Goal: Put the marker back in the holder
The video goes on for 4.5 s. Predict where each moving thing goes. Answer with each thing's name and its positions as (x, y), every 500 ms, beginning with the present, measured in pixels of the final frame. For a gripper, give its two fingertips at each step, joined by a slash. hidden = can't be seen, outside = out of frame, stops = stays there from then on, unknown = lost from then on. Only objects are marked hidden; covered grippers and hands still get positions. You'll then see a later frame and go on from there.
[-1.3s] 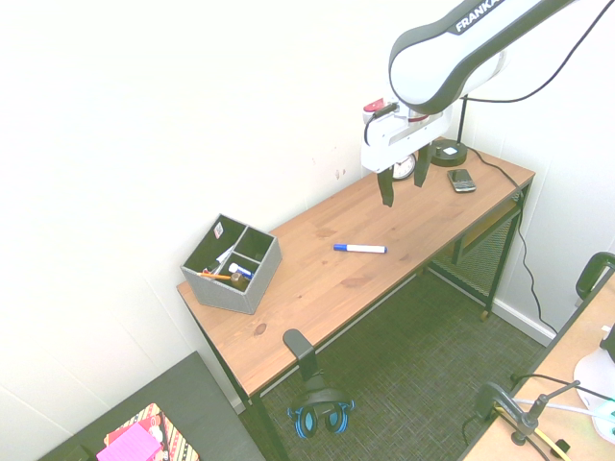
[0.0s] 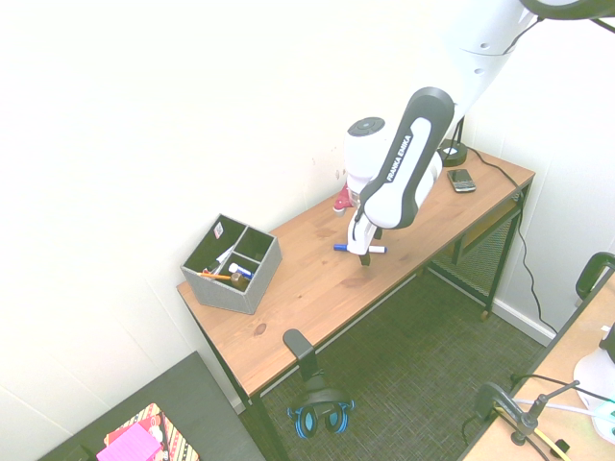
white marker with blue cap: (360, 249) (360, 249) (361, 248) (356, 245) (313, 240) (269, 238) (263, 247) (261, 252) (256, 257) (256, 260)
robot gripper: (366, 265)/(378, 239) (367, 260)/(376, 241) (368, 255)/(374, 243) (365, 252)/(368, 247) (320, 247)/(325, 244) (272, 243)/(279, 242) (263, 251)/(271, 250) (259, 255)/(268, 255) (250, 248)/(267, 249) (249, 239)/(272, 242)

